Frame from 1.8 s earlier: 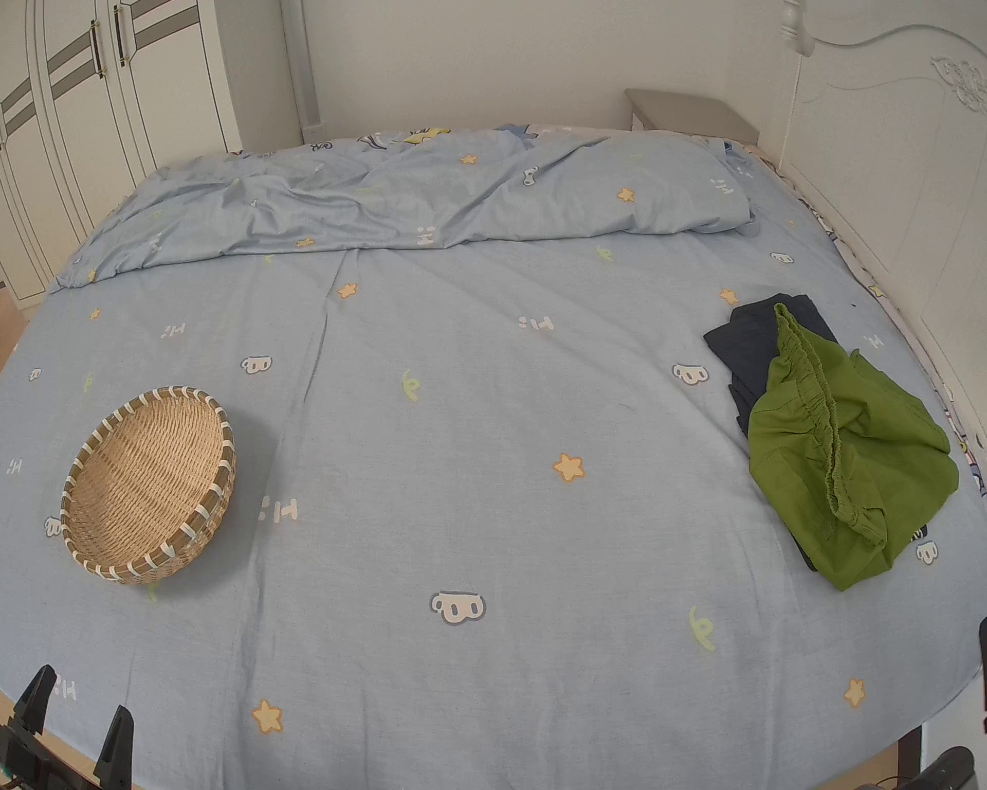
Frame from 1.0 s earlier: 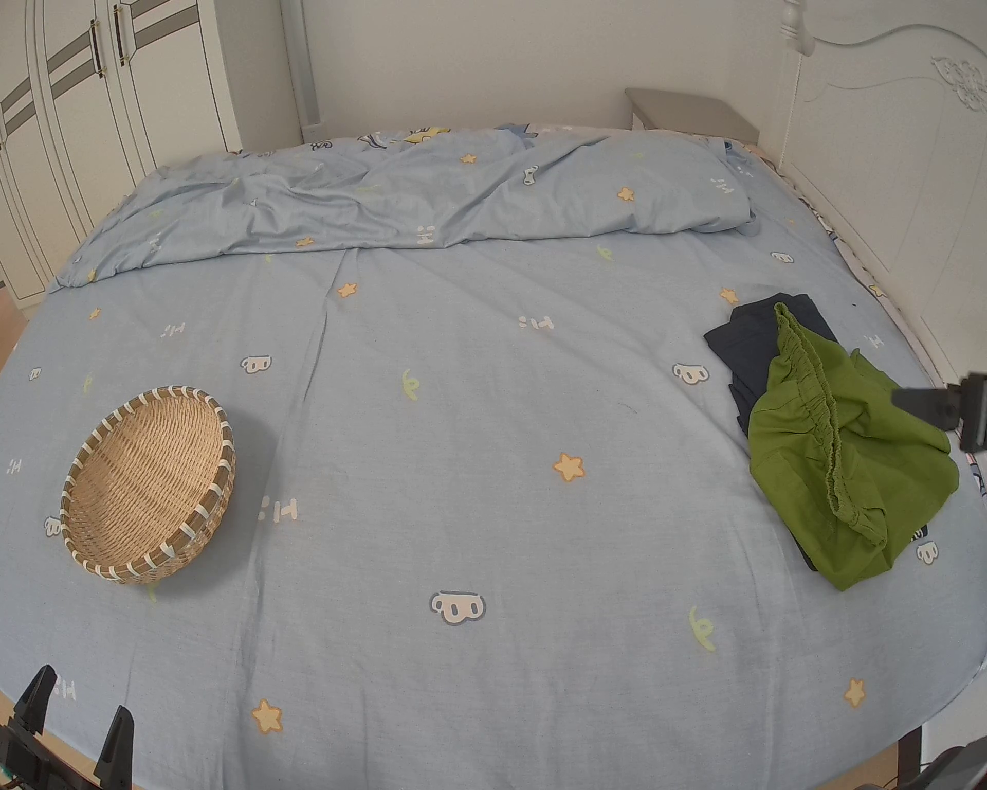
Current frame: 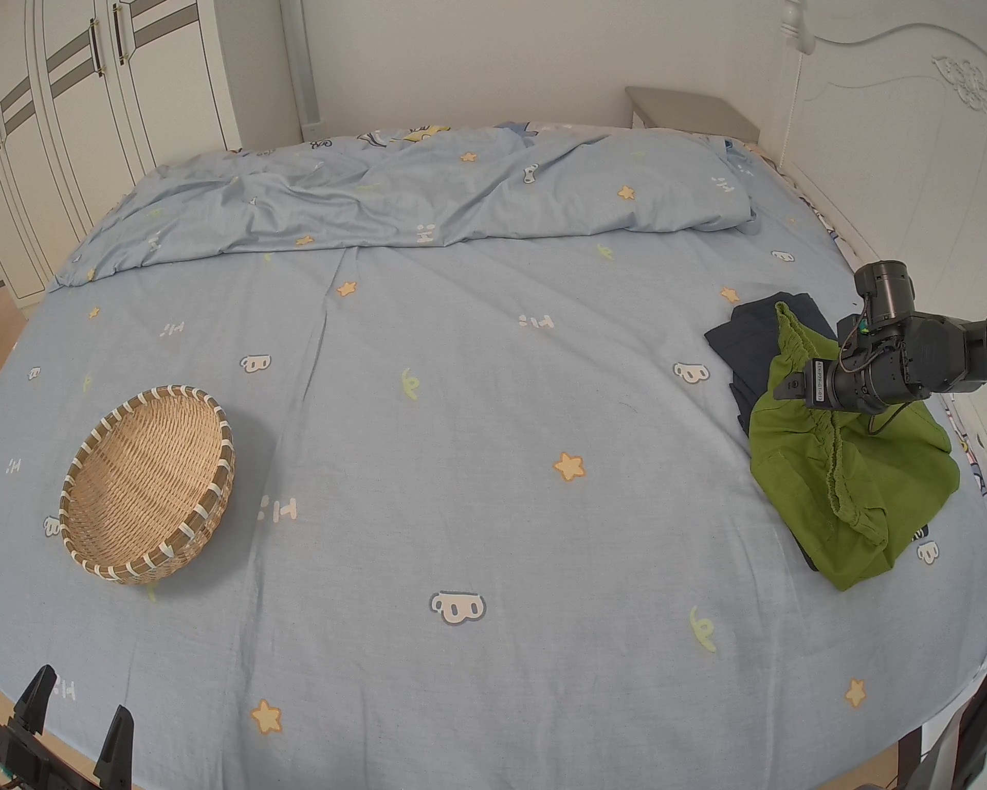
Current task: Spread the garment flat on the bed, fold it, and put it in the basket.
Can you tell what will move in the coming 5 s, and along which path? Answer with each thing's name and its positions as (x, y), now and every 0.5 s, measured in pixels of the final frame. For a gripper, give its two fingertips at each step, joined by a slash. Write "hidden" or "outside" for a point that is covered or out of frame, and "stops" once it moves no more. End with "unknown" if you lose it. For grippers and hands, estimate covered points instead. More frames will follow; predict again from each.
green drawstring shorts: (845, 449) (845, 449) (844, 449) (837, 458) (770, 494) (598, 522) (564, 563) (559, 558) (554, 553) stops
robot's left gripper: (48, 663)/(119, 705) (48, 663)/(119, 704) (48, 663)/(119, 704) (48, 663)/(119, 704) (48, 663)/(119, 704) (48, 663)/(119, 704) (48, 663)/(119, 705) (40, 657)/(108, 698) (50, 600)/(94, 648) (204, 599)/(253, 629) (301, 626)/(331, 671)
robot's right gripper: (772, 397)/(831, 400) (772, 400)/(819, 405) (792, 406)/(799, 406) (752, 404)/(759, 406) (624, 417)/(633, 417) (417, 355)/(431, 358) (316, 429)/(428, 434) (335, 464)/(452, 466) (479, 433)/(582, 451) (666, 434)/(730, 464) (754, 417)/(793, 454)

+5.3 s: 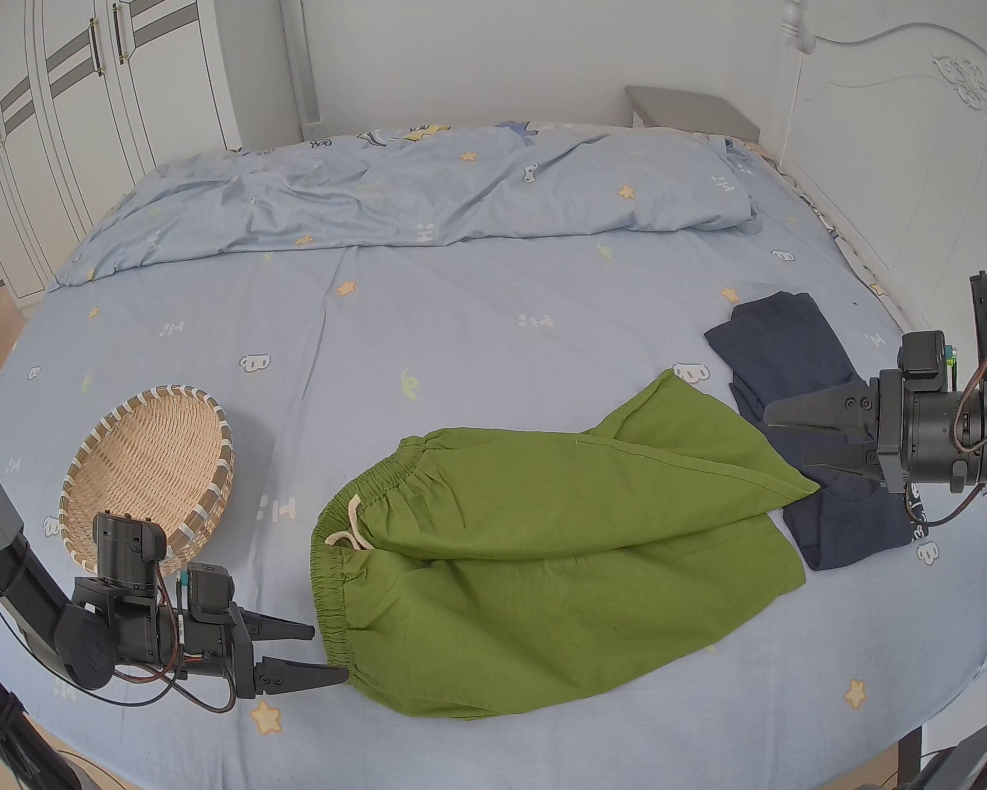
green drawstring shorts: (552, 551) (552, 551) (552, 551) (550, 553) (538, 554) (533, 554) stops
robot's left gripper: (309, 626)/(339, 667) (332, 617)/(363, 658) (347, 634)/(377, 675) (354, 658)/(356, 660) (298, 657)/(300, 656) (278, 649)/(279, 649) stops
robot's right gripper: (763, 417)/(801, 455) (762, 422)/(799, 459) (760, 427)/(798, 462) (760, 428)/(798, 463) (762, 485)/(804, 505) (769, 550)/(810, 559) (761, 600)/(793, 611) (747, 610)/(770, 624) (744, 600)/(761, 618) (752, 600)/(755, 604) (759, 604)/(760, 606)

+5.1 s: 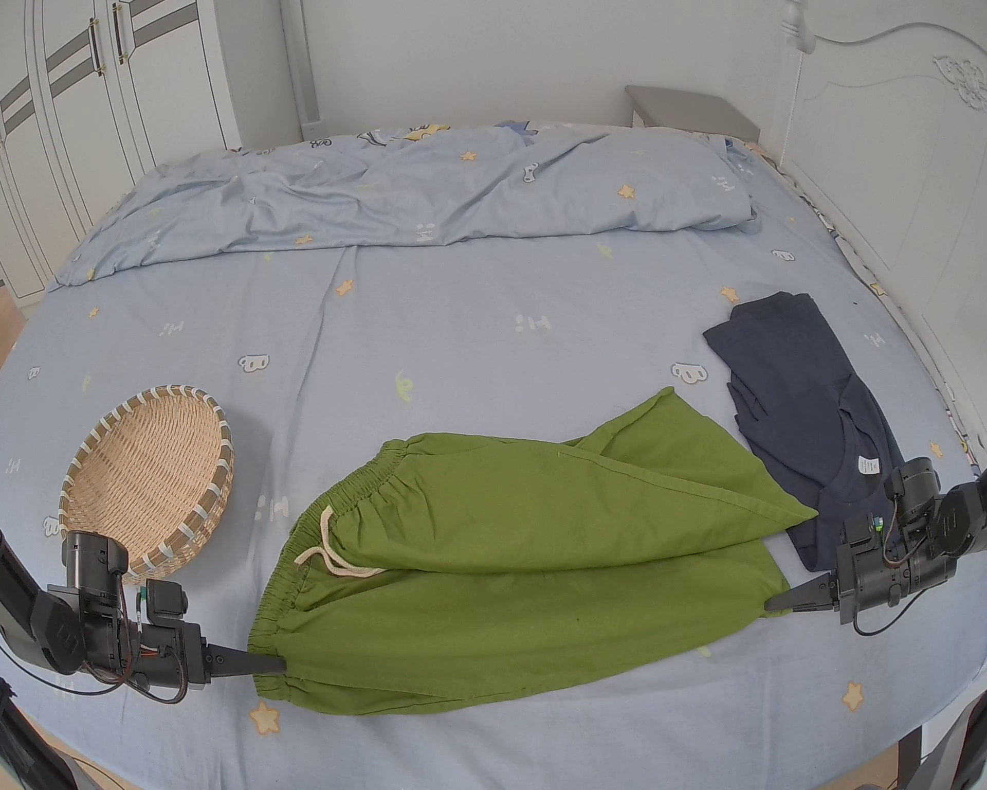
green drawstring shorts: (529, 560) (527, 598) (525, 636) (525, 660) stops
robot's left gripper: (276, 659)/(277, 658) (236, 684)/(239, 683) (232, 706)/(235, 706) (242, 735)/(246, 736) (243, 743)/(254, 744) (223, 729)/(261, 733) (173, 602)/(213, 602) (262, 477)/(312, 469) (353, 525)/(409, 517) (361, 540)/(418, 533) (388, 524)/(394, 523)
robot's right gripper: (763, 606)/(765, 608) (782, 638)/(783, 640) (774, 726)/(776, 726) (767, 749)/(770, 748) (758, 758)/(764, 756) (746, 756)/(780, 743) (785, 684)/(815, 663) (811, 534)/(831, 509) (788, 550)/(808, 520) stops

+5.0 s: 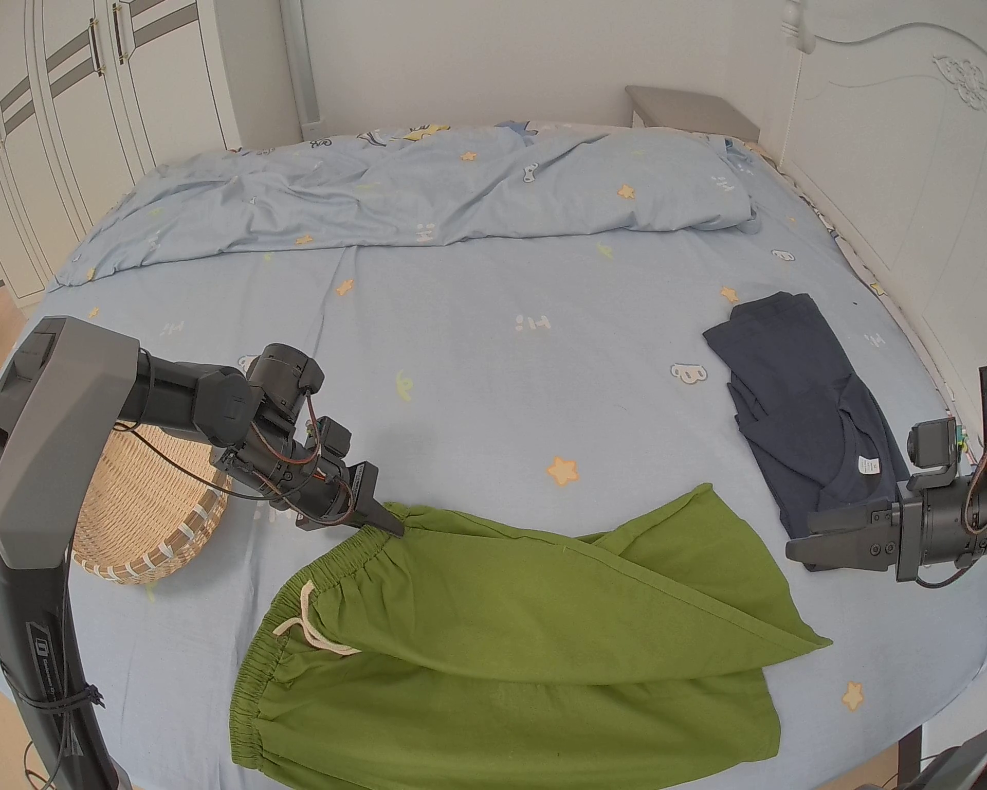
green drawstring shorts: (526, 662) (512, 643) (504, 634) (504, 634) (504, 634) (505, 634) (506, 632) (509, 619) (510, 598) (510, 576) (511, 561)
robot's left gripper: (388, 524)/(394, 523) (343, 473)/(349, 471) (334, 464)/(340, 461) (331, 463)/(337, 460) (332, 467)/(338, 465) (332, 469)/(338, 467) (332, 470)/(337, 467) (315, 456)/(321, 453) (304, 444)/(310, 442) (282, 431)/(287, 429) (274, 411)/(279, 409)
robot's right gripper: (785, 551)/(806, 522) (784, 548)/(805, 521) (786, 536)/(815, 531) (774, 571)/(806, 572) (752, 587)/(784, 585) (768, 589)/(770, 589) (771, 577)/(773, 576) (805, 558)/(805, 556) (792, 491)/(793, 490) (741, 368)/(743, 369) (721, 334)/(723, 335)

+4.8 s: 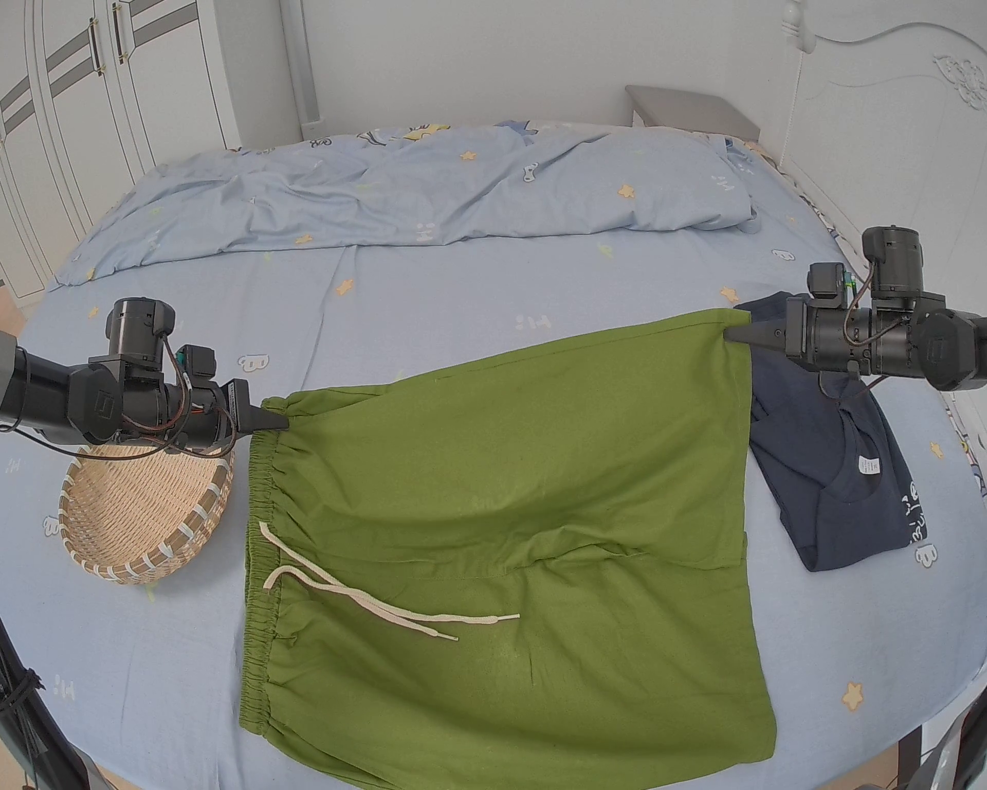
robot's left gripper: (275, 420)/(280, 418) (277, 409)/(282, 407) (279, 409)/(284, 407) (279, 405)/(284, 403) (261, 407)/(309, 390) (263, 391)/(313, 367) (256, 482)/(306, 455) (253, 687)/(299, 674) (229, 706)/(274, 702) (241, 720)/(287, 722) (251, 708)/(292, 707)
robot's right gripper: (723, 336)/(725, 337) (718, 334)/(721, 335) (709, 345)/(712, 345) (701, 354)/(704, 355) (669, 368)/(713, 376) (694, 344)/(739, 356) (724, 442)/(768, 451) (755, 559)/(792, 556) (766, 587)/(799, 575) (761, 597)/(795, 582) (759, 601)/(793, 586)

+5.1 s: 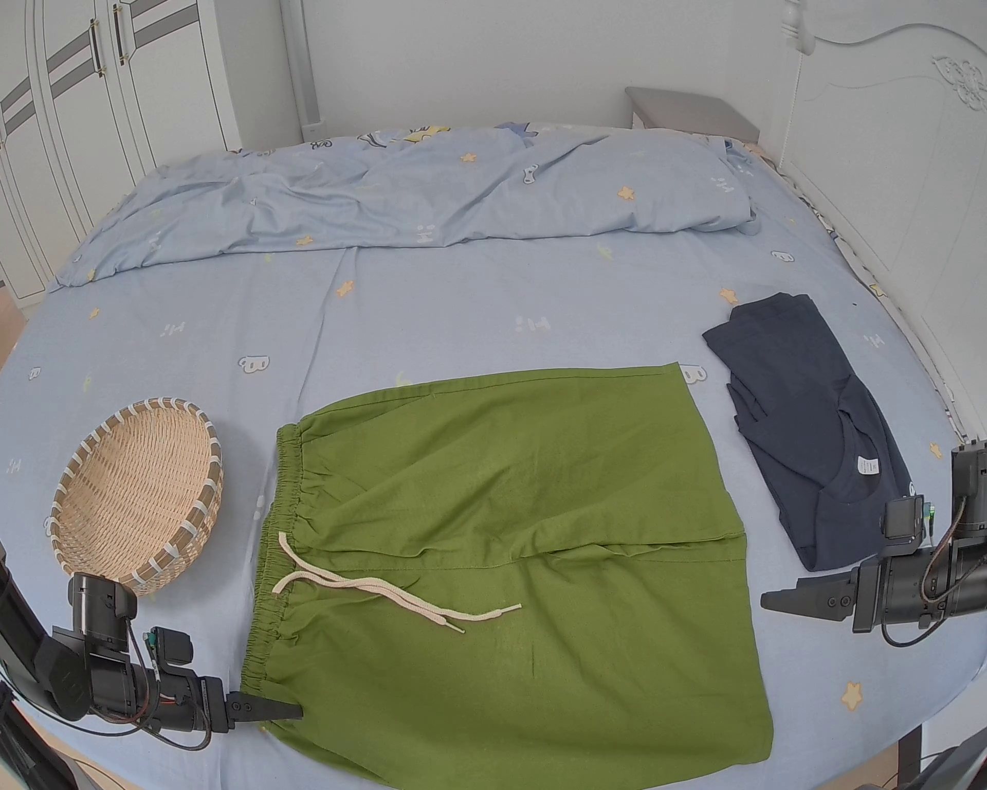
green drawstring shorts: (509, 579) (509, 579) (509, 581) (509, 582) (509, 583) (509, 583) (510, 585) (510, 580) (510, 556) (507, 491) (506, 463)
robot's left gripper: (252, 706)/(293, 705) (270, 706)/(275, 706) (259, 713)/(263, 713) (256, 716)/(260, 717) (259, 720)/(263, 721) (260, 721)/(263, 721) (258, 720)/(261, 720) (256, 721)/(260, 721) (235, 623)/(238, 620) (233, 475)/(236, 469) (251, 404)/(255, 398)
robot's right gripper: (759, 602)/(793, 586) (755, 605)/(790, 591) (745, 680)/(782, 658) (730, 752)/(769, 720) (717, 774)/(757, 746) (706, 778)/(741, 752) (731, 774)/(734, 772) (742, 763)/(746, 760) (756, 657)/(759, 656) (755, 458)/(758, 458) (723, 363)/(727, 364)

